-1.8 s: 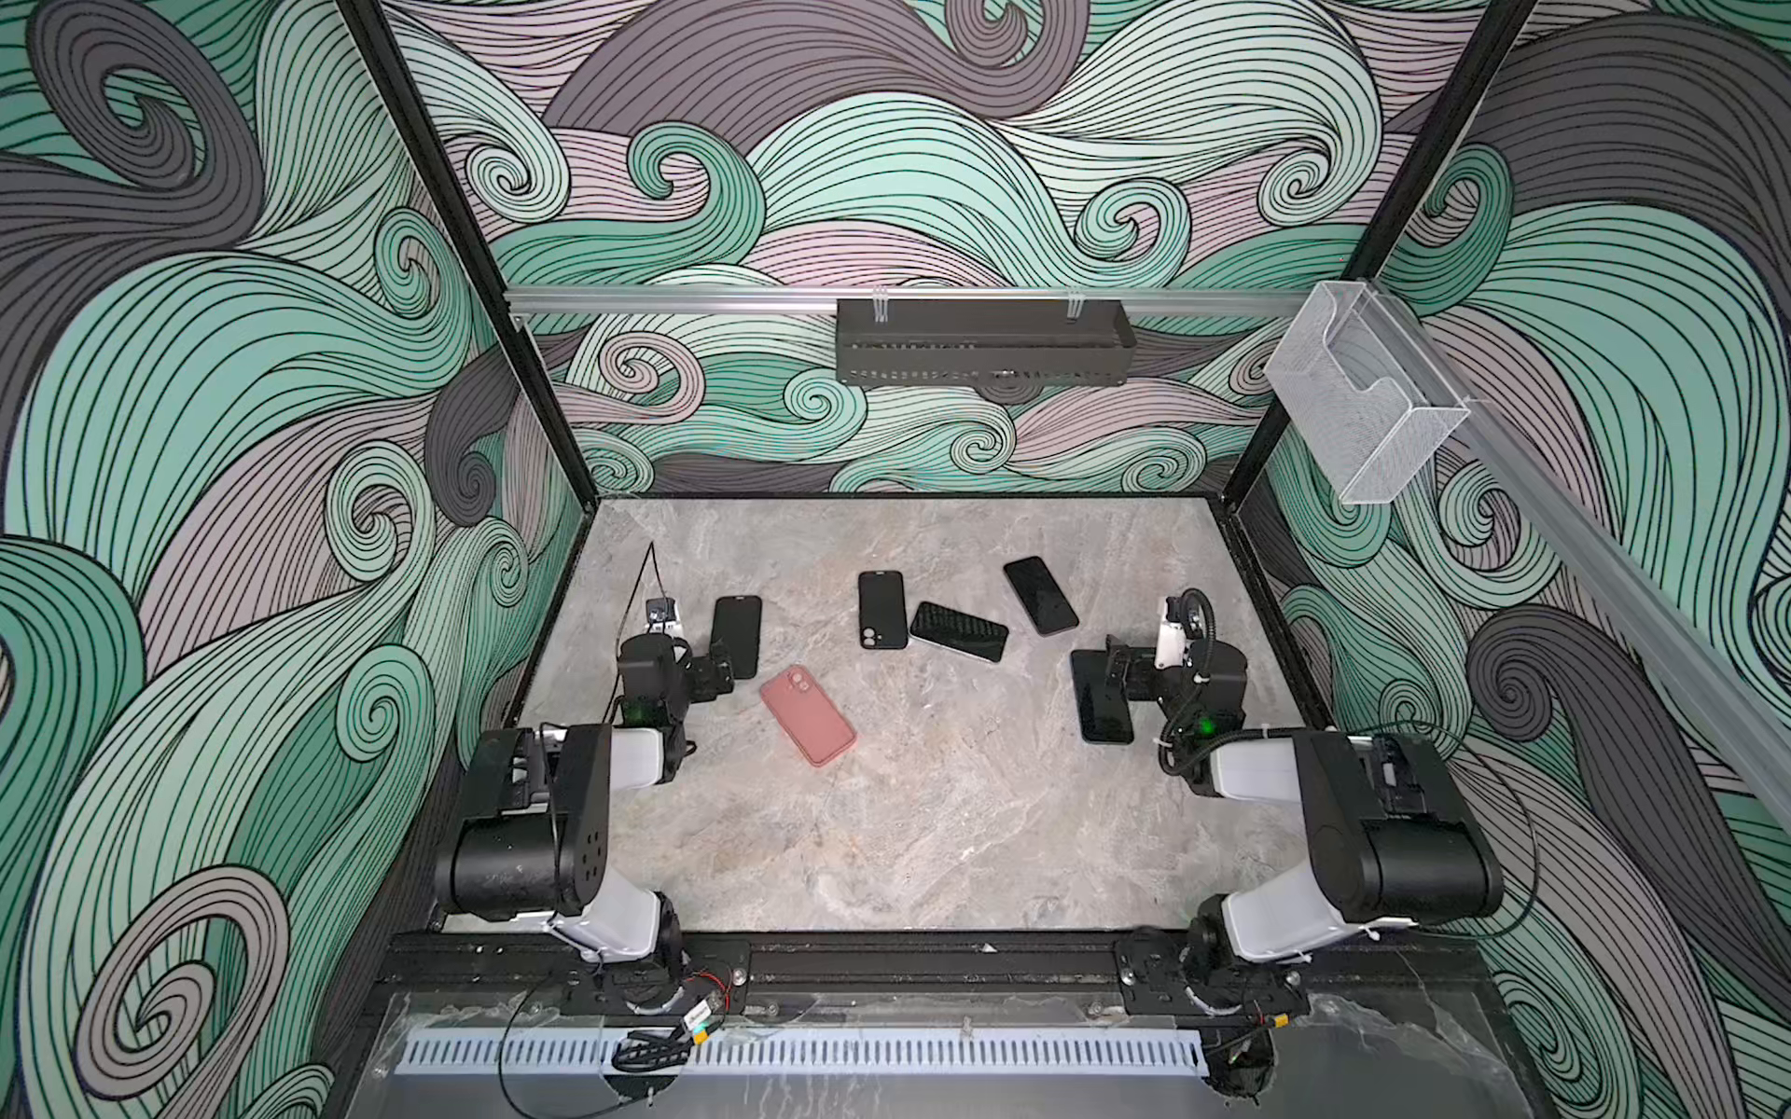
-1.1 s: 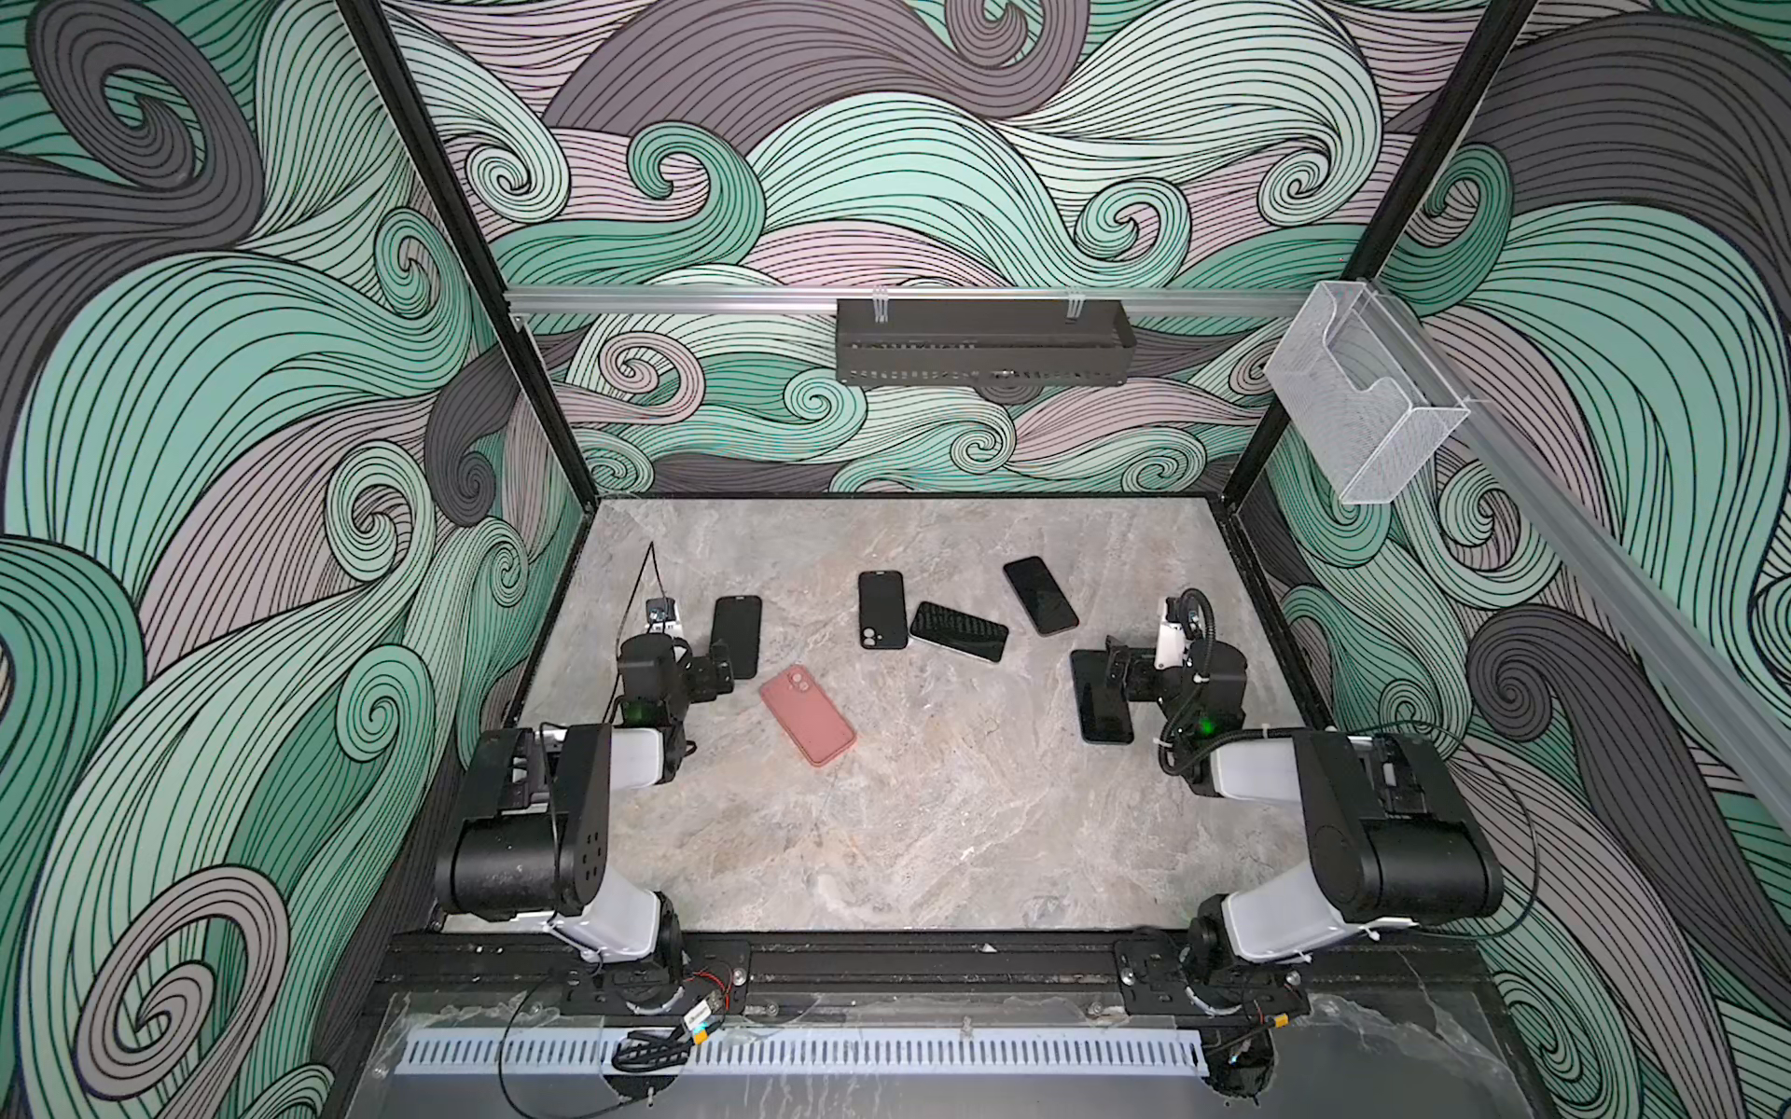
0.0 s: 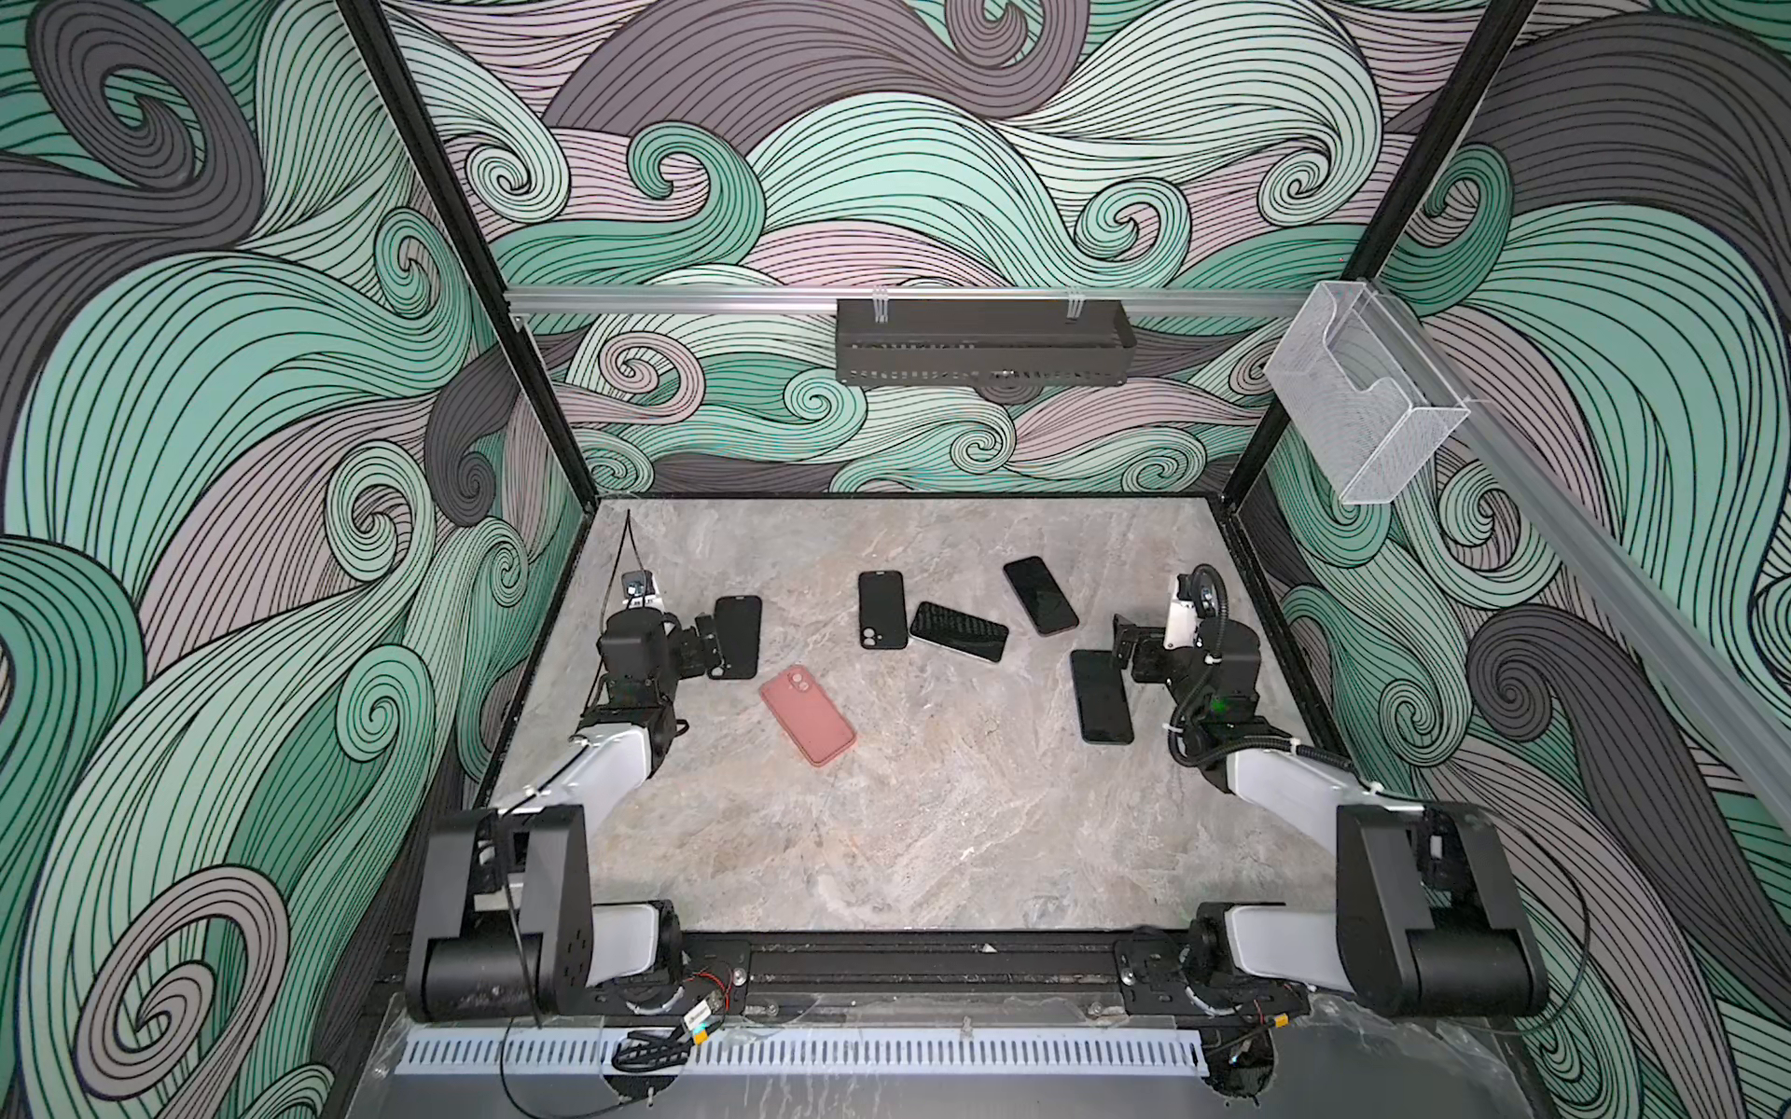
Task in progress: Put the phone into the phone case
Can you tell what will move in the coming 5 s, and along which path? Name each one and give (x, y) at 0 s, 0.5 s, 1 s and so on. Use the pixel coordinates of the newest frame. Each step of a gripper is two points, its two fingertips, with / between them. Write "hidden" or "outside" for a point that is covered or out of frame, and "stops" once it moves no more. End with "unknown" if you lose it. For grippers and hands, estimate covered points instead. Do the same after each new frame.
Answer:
robot's left gripper: (636, 632)/(704, 618) (653, 634)/(719, 618) (736, 639)/(779, 639) (778, 652)/(799, 656) (780, 676)/(797, 680) (771, 674)/(791, 678) (769, 673)/(791, 678) (765, 662)/(793, 669) (767, 654)/(786, 660) (768, 673)/(781, 677) (777, 682)/(778, 683)
robot's right gripper: (1115, 619)/(1183, 621) (1085, 626)/(1153, 621) (1065, 654)/(1132, 644) stops

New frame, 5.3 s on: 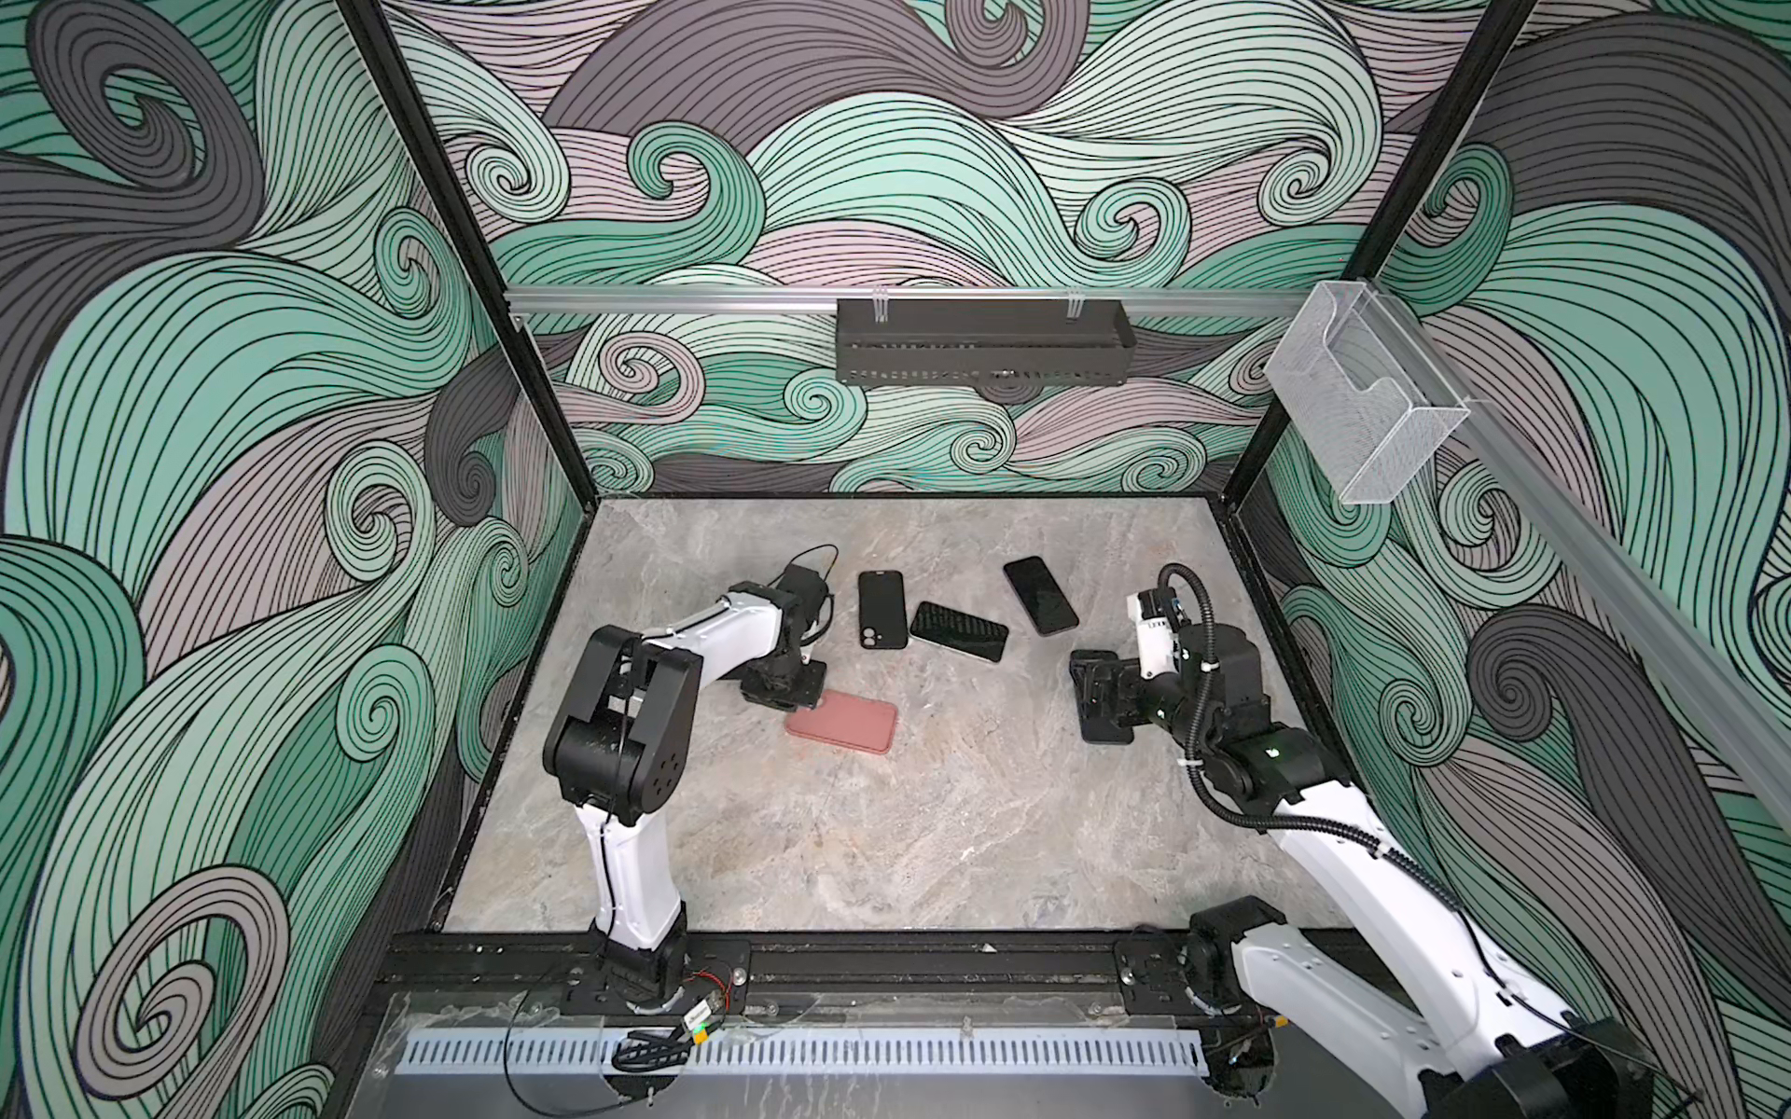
pink phone case: (840, 722) (888, 748) (905, 756) stops
robot's left gripper: (791, 709)/(792, 709) (828, 750)/(829, 750) (859, 764)/(861, 764) (837, 752)/(886, 749) (770, 722)/(843, 726) (722, 753)/(797, 751) (712, 753)/(788, 748) (709, 753)/(785, 747) (704, 753)/(780, 746) (720, 747)/(793, 738) (763, 720)/(828, 709)
robot's right gripper: (1071, 666)/(1140, 658) (1066, 665)/(1133, 654) (1054, 662)/(1119, 649) (1035, 658)/(1095, 634) (986, 636)/(1032, 601) (950, 652)/(985, 614) (948, 655)/(980, 615) (952, 660)/(980, 622) (951, 658)/(977, 629) (951, 667)/(980, 641) (945, 676)/(975, 650)

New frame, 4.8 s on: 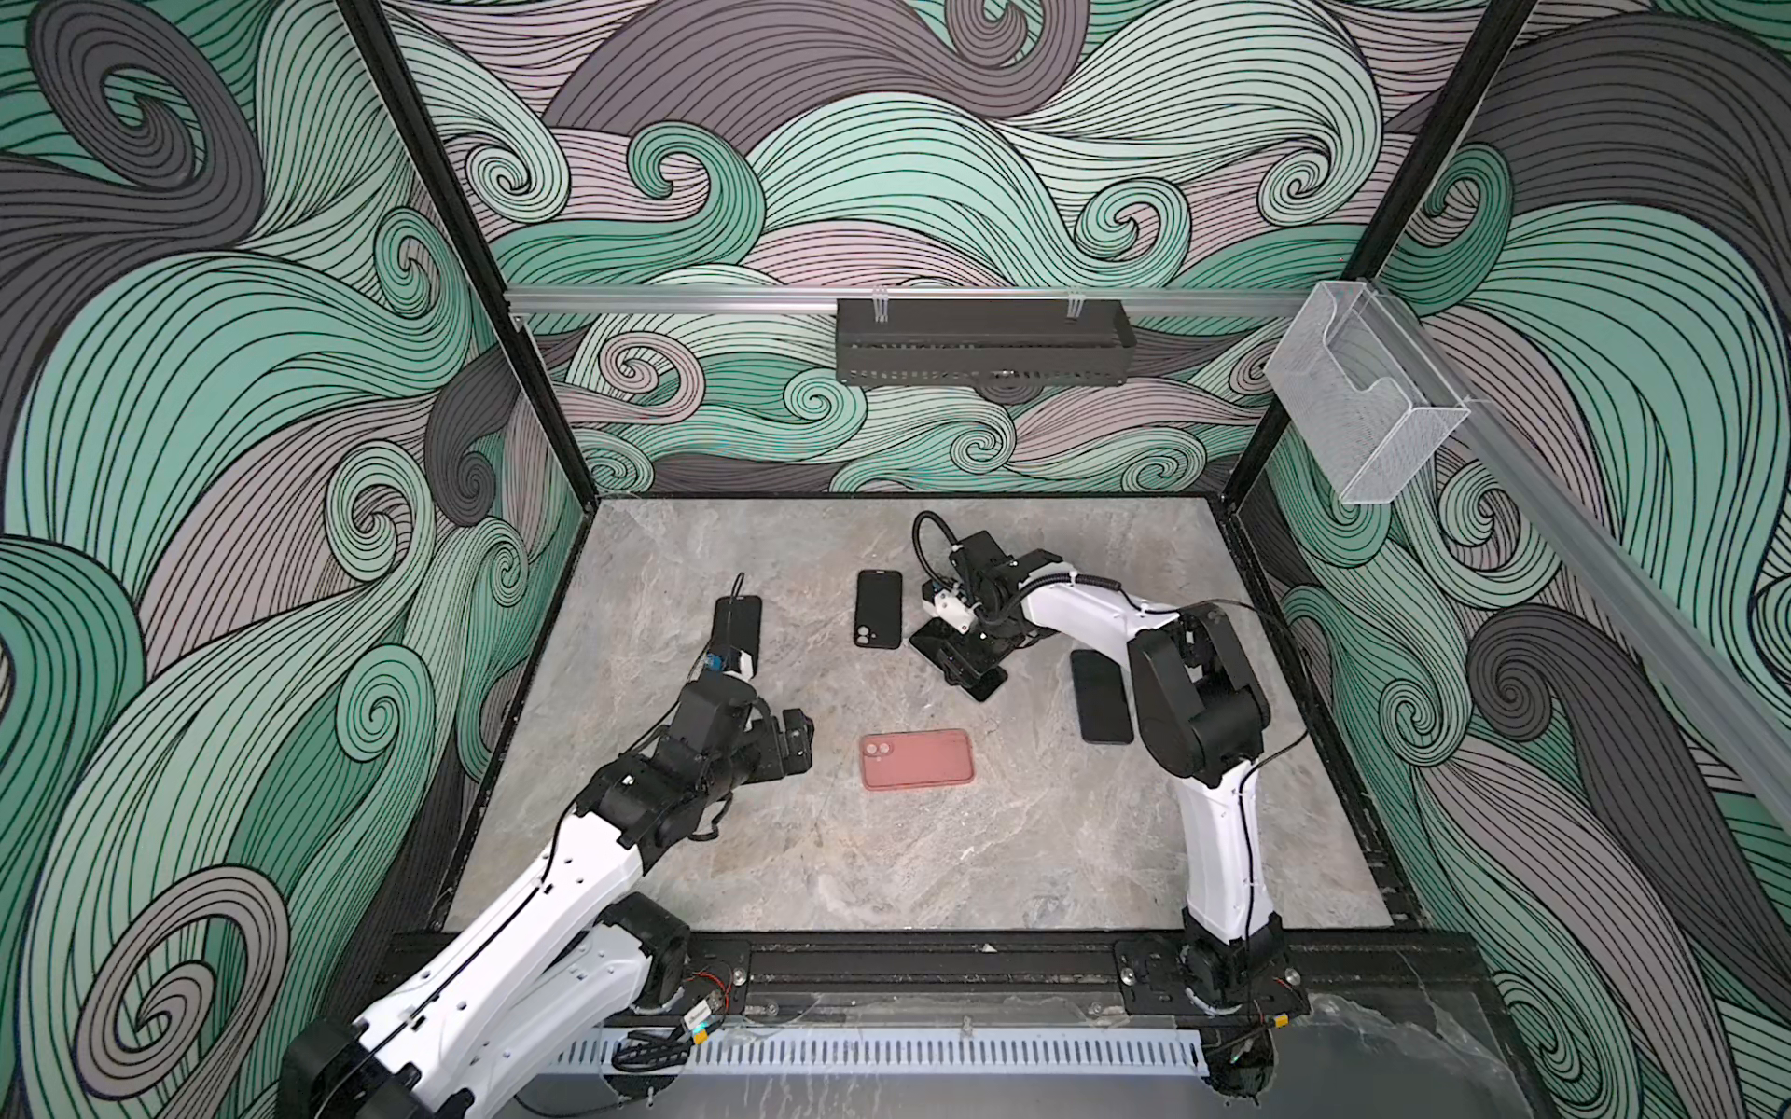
black smartphone: (957, 660) (936, 658) (902, 660) (882, 664) (877, 664) (878, 661) (881, 648) (882, 623) (883, 602) (887, 593) (887, 585)
robot's left gripper: (743, 737)/(811, 726) (789, 692)/(848, 680) (821, 665)/(857, 651) (830, 661)/(852, 649) (840, 652)/(842, 650) (848, 652)/(850, 650) (845, 638)/(847, 636) (840, 615)/(842, 614) (842, 597)/(843, 596) stops
robot's right gripper: (951, 680)/(981, 654) (932, 685)/(963, 658) (892, 688)/(922, 655) (874, 697)/(901, 662) (867, 699)/(893, 663) (878, 709)/(910, 666) (912, 701)/(951, 670) (934, 655)/(958, 657) (935, 625)/(947, 631) (926, 616)/(934, 622) (929, 598)/(930, 601)

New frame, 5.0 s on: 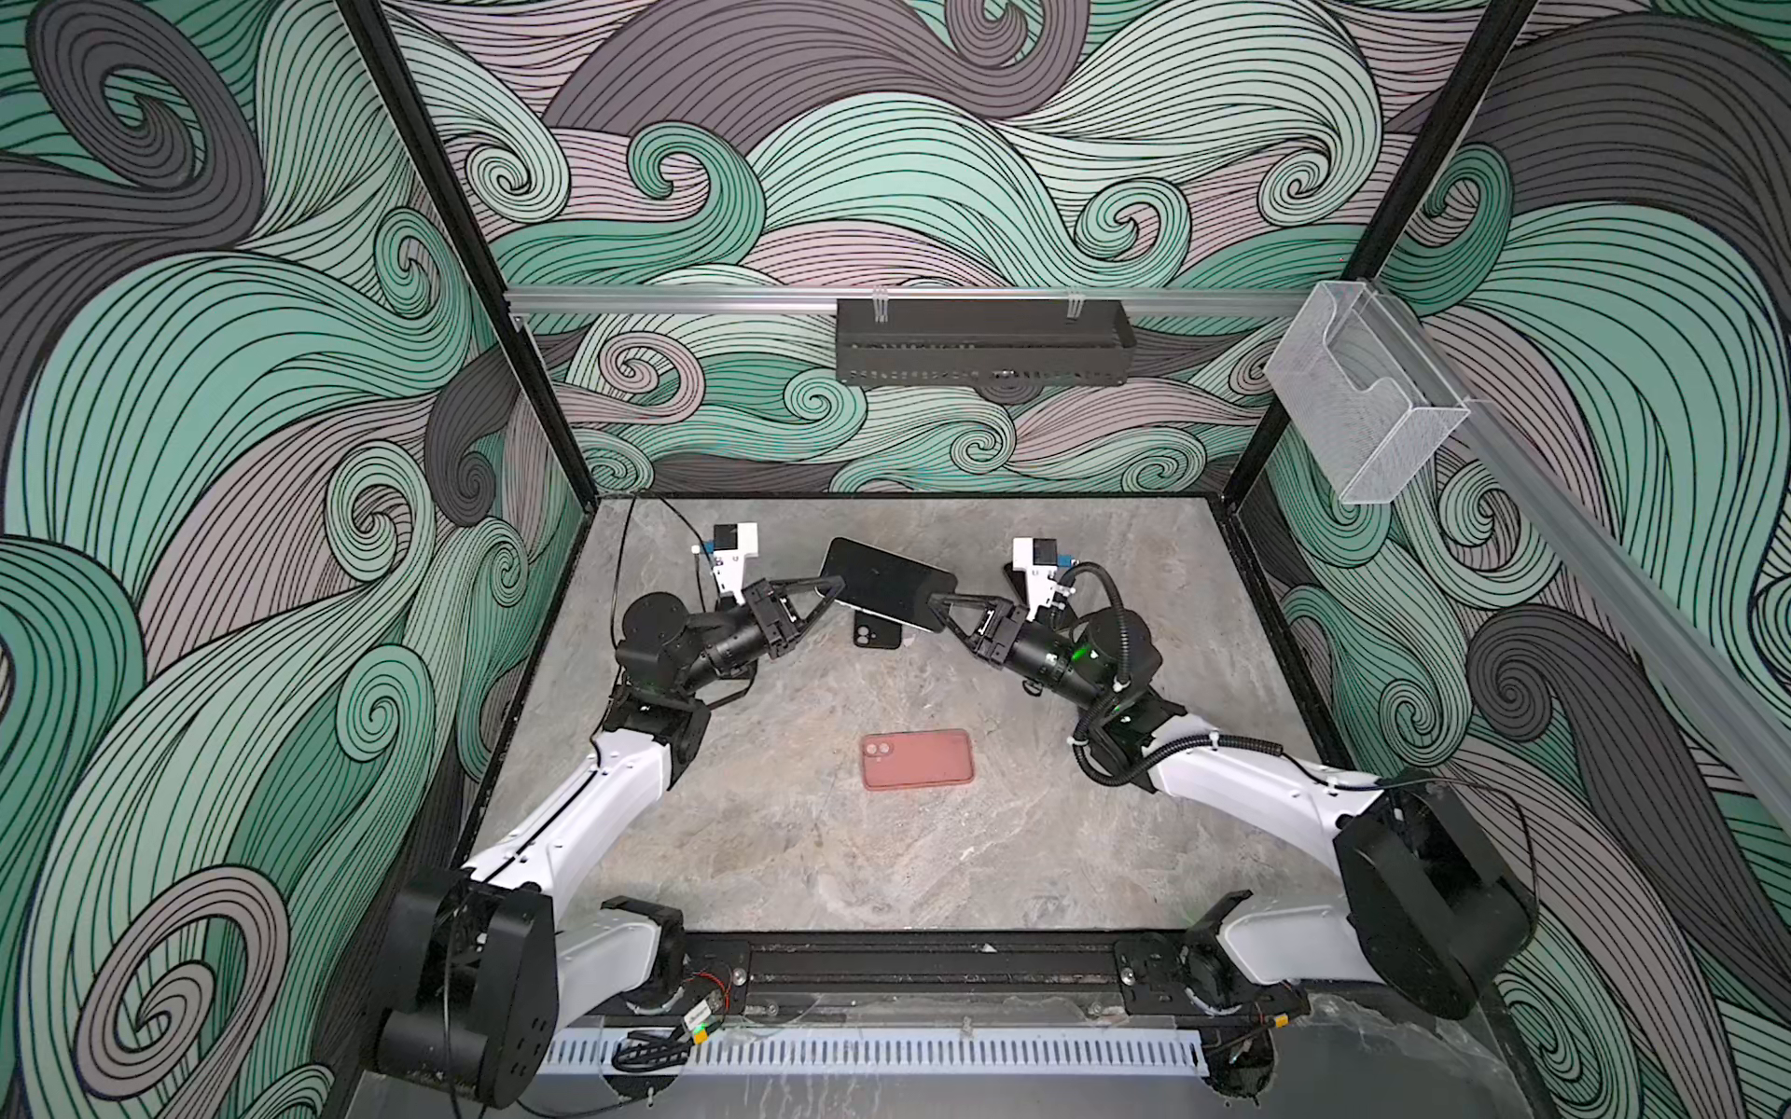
black smartphone: (887, 585) (890, 585) (920, 614) (948, 666) (957, 726) (946, 740) (934, 736) (927, 738) (923, 739) (926, 744) (932, 750)
robot's left gripper: (841, 584)/(842, 583) (840, 593)/(843, 585) (821, 631)/(842, 615) (807, 687)/(843, 671) (813, 739)/(859, 726) (841, 759)/(882, 749) (857, 764)/(888, 756) (865, 761)/(893, 754) stops
robot's right gripper: (929, 598)/(930, 601) (932, 595)/(932, 596) (952, 603)/(953, 604) (998, 658)/(1000, 660) (992, 723)/(996, 725) (978, 729)/(981, 730) (964, 722)/(968, 724) (960, 725)/(963, 727) (949, 725)/(952, 727) (957, 737)/(964, 740) (962, 747)/(982, 752)

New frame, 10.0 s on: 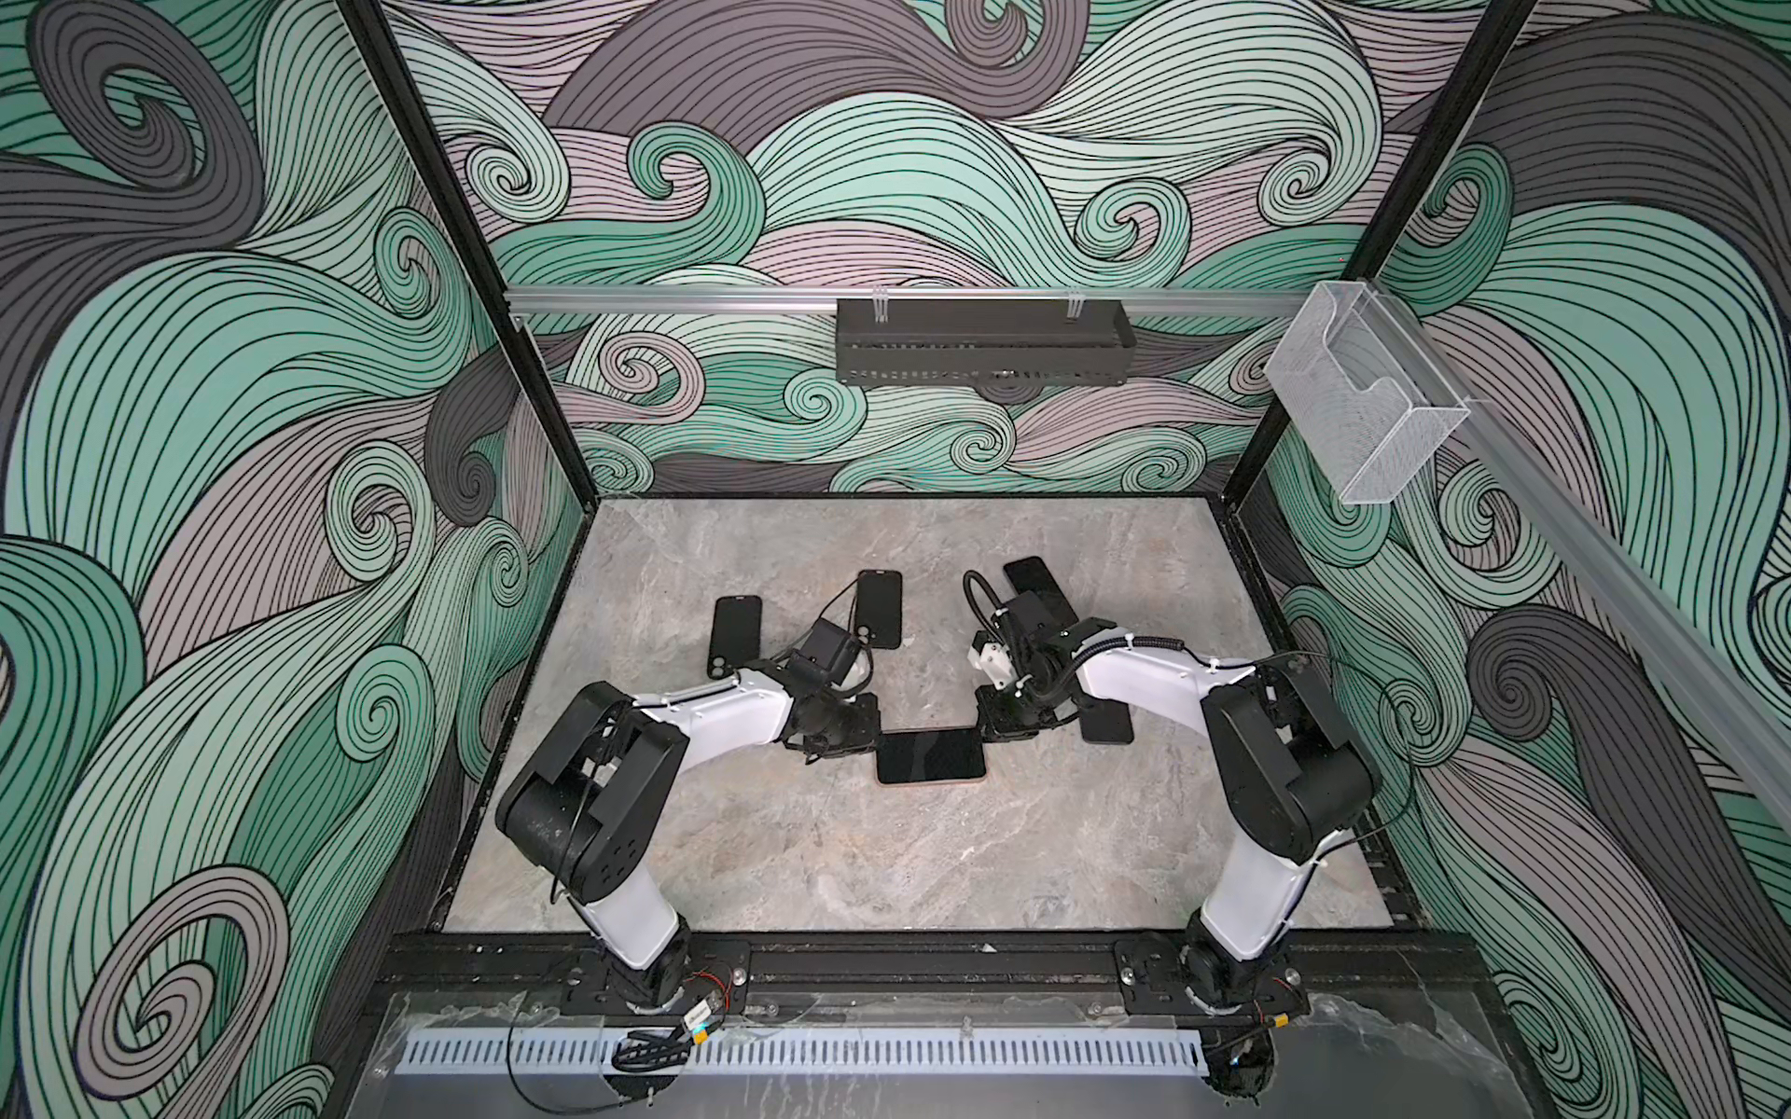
robot's left gripper: (869, 744)/(883, 742) (873, 746)/(882, 745) (874, 750)/(881, 749) (874, 751)/(881, 749) (873, 750)/(880, 749) (865, 749)/(874, 747) (802, 754)/(851, 743) (726, 769)/(794, 746) (694, 777)/(764, 747) stops
robot's right gripper: (977, 739)/(986, 737) (976, 740)/(983, 739) (977, 742)/(983, 741) (977, 744)/(985, 742) (975, 746)/(982, 744) (969, 747)/(993, 737) (944, 753)/(973, 710) (934, 781)/(944, 721) (936, 790)/(937, 729) (937, 781)/(939, 733) (935, 756)/(955, 714)

